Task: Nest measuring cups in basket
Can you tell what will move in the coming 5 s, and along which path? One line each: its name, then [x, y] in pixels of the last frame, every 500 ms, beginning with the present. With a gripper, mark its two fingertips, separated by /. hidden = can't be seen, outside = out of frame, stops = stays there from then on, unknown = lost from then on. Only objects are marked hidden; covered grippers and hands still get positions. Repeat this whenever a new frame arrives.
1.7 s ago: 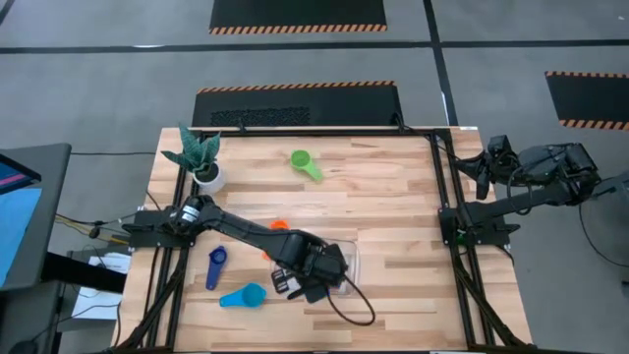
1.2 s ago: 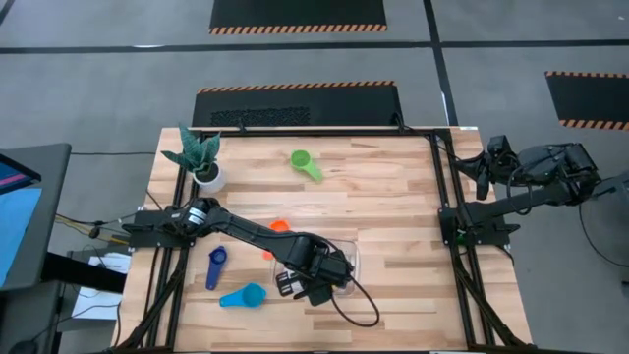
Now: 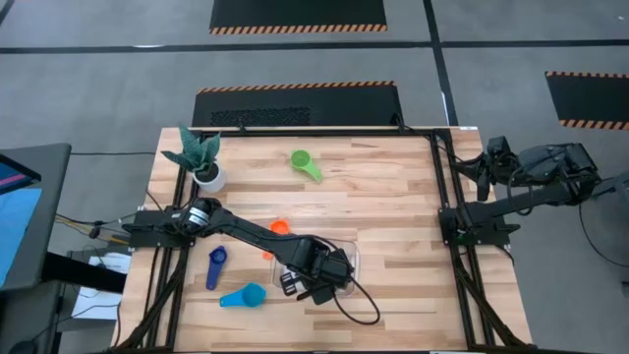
robot's left gripper: [322, 280]/[319, 281] [305, 276]/[301, 279] [301, 277]/[301, 277] [308, 258]/[308, 258] [298, 271]/[298, 271] [295, 286]/[295, 286] [296, 291]/[296, 291] [304, 251]/[304, 251] [307, 184]/[307, 184] [302, 152]/[302, 152] [298, 161]/[298, 161]

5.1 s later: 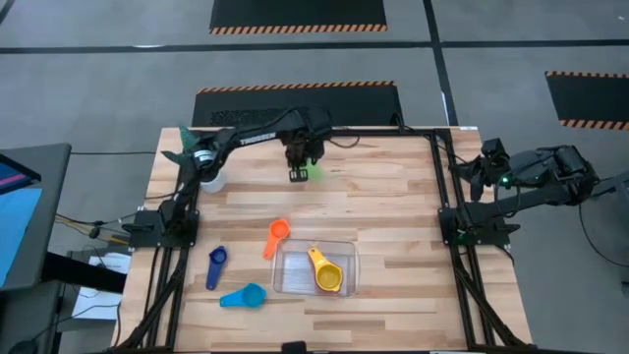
green measuring cup: [306, 164] [306, 164] [306, 164] [308, 164] [291, 169] [289, 168] [288, 168] hidden hidden hidden hidden
robot's left gripper: [297, 165]/[297, 166] [298, 165]/[298, 172] [323, 161]/[326, 167] [321, 157]/[324, 161] [306, 168]/[310, 172] [298, 159]/[301, 164] [298, 165]/[300, 169] [298, 176]/[300, 179] [324, 204]/[324, 205] [323, 242]/[323, 242] [319, 267]/[319, 267]

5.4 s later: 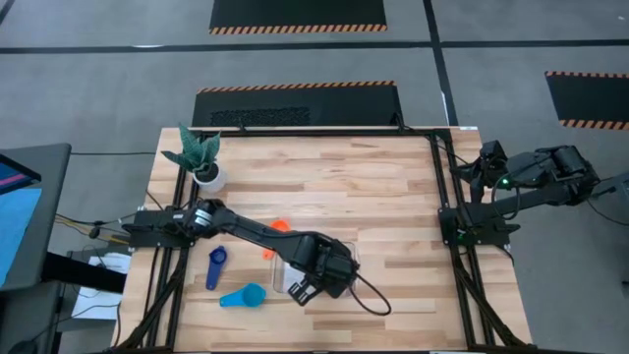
robot's left gripper: [325, 281]/[325, 281] [322, 282]/[322, 282] [325, 283]/[324, 284] [324, 280]/[321, 285] [318, 268]/[317, 275] [319, 265]/[318, 271] [301, 248]/[301, 254] [258, 214]/[260, 220] [247, 282]/[249, 287] [240, 285]/[244, 289] [247, 287]/[250, 291]

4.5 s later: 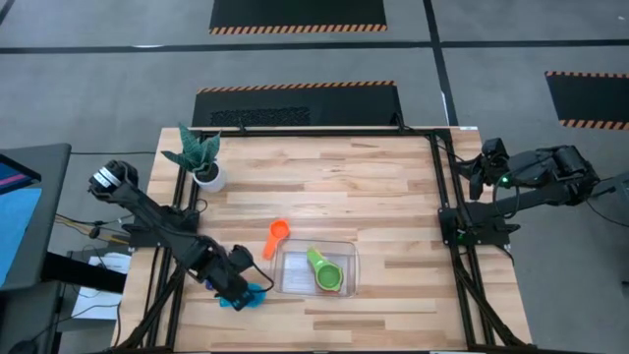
light blue measuring cup: [245, 296] [245, 296] [245, 296] [245, 296] [245, 300] [250, 303] [290, 287] [321, 264] [326, 266] [325, 271] [324, 271]
robot's left gripper: [240, 285]/[244, 289] [247, 287]/[250, 291] [242, 289]/[245, 293] [246, 289]/[249, 294] [248, 289]/[250, 293] [253, 300]/[253, 300] [305, 261]/[305, 261] [337, 249]/[337, 249] [339, 255]/[339, 255] [334, 266]/[334, 266] [334, 263]/[334, 263]

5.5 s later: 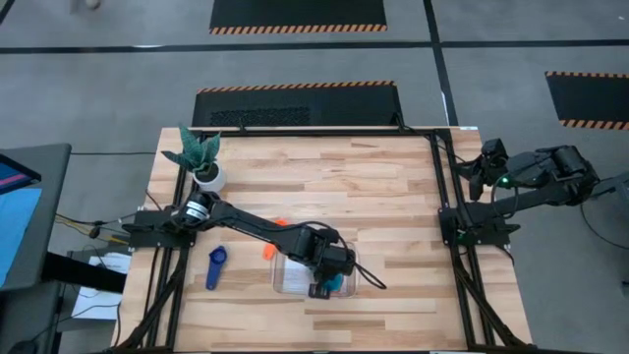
robot's left gripper: [333, 269]/[333, 272] [331, 264]/[330, 271] [319, 275]/[319, 282] [304, 283]/[304, 283] [303, 279]/[303, 279] [307, 266]/[307, 266] [314, 256]/[314, 256] [305, 222]/[305, 222] [247, 210]/[247, 210] [268, 221]/[271, 222] [277, 227]/[283, 232]

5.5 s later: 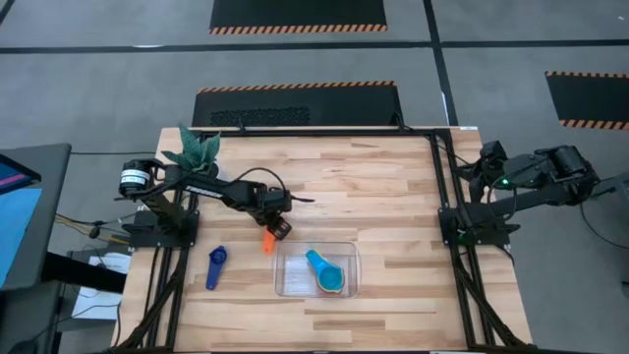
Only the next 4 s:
orange measuring cup: [272, 233] [277, 231] [278, 231] [280, 230] [289, 226] hidden hidden hidden hidden
robot's left gripper: [274, 222]/[279, 227] [273, 217]/[278, 221] [271, 212]/[276, 217] [273, 213]/[278, 218] [281, 218]/[282, 220] [321, 203]/[321, 203] [339, 240]/[339, 241] [340, 269]/[340, 269] [336, 276]/[336, 276]

